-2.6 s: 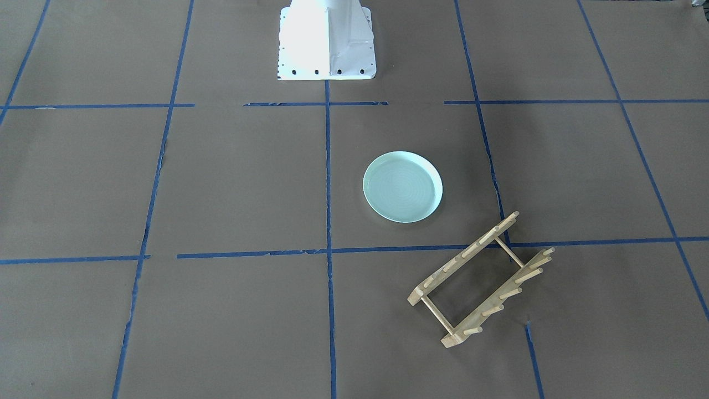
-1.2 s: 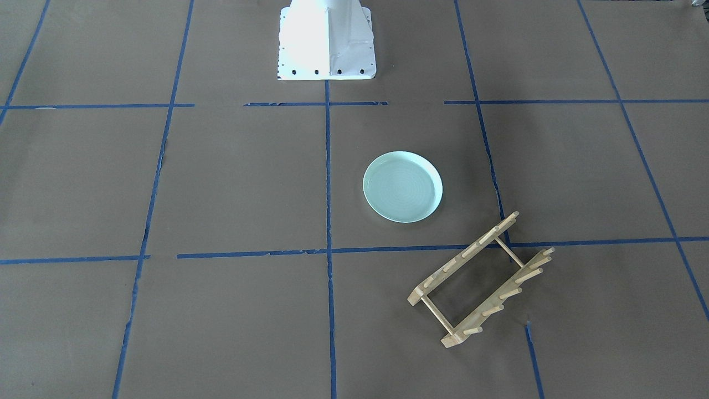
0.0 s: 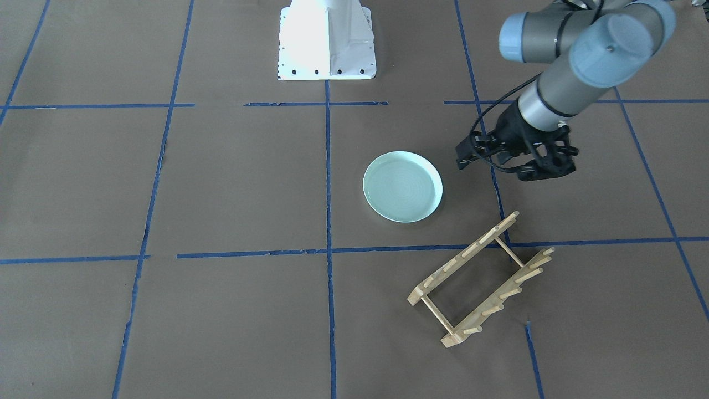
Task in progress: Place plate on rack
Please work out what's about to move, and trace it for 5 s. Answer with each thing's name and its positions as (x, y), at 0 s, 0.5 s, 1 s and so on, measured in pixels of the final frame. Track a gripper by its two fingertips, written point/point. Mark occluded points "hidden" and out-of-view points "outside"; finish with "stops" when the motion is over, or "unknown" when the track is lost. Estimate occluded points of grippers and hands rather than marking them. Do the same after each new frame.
pale green plate: (403, 187) (403, 187) (403, 187) (403, 187) (403, 187) (405, 188) (410, 190) (416, 192) (448, 216) (495, 254) (502, 267)
robot's left gripper: (500, 162)/(463, 166) (421, 171)/(386, 179) (392, 186)/(356, 195) (384, 189)/(351, 199) (383, 195)/(357, 202) (374, 198)/(366, 201) (368, 199)/(365, 199) (379, 187)/(377, 187) (430, 184)/(429, 183) (499, 221)/(499, 220) (515, 250)/(515, 249)

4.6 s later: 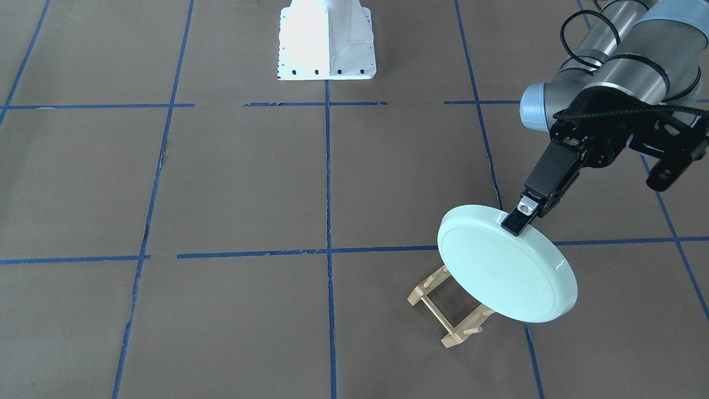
pale green plate: (507, 264) (500, 268) (492, 272) (484, 276) (482, 283) (479, 288) (473, 291) (467, 294) stops
robot's left gripper: (509, 233)/(509, 232) (512, 252)/(512, 251) (495, 253)/(495, 253) (482, 257)/(481, 257) (475, 265)/(474, 265) (473, 270)/(472, 270) (472, 273)/(464, 268) (515, 272)/(499, 266) (647, 274)/(613, 270) outside outside

